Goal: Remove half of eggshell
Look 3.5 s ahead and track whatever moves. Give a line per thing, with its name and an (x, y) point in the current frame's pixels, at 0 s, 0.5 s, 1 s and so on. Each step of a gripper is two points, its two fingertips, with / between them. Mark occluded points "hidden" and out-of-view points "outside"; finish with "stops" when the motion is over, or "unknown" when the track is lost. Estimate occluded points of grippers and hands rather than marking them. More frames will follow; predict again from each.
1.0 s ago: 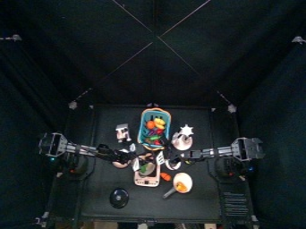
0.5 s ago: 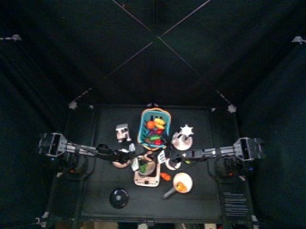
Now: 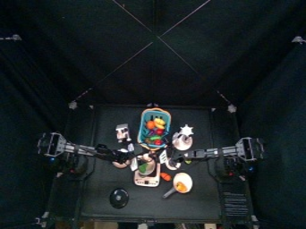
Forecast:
toy eggshell half: (153, 154) (158, 153) (164, 156) (166, 157) (174, 162) (178, 165) (179, 165) (180, 165)
right gripper: (153, 158)/(153, 151) (159, 156)/(159, 150) (164, 159)/(164, 152) (165, 160)/(166, 153) (174, 166)/(174, 159) (178, 168)/(177, 161) stops

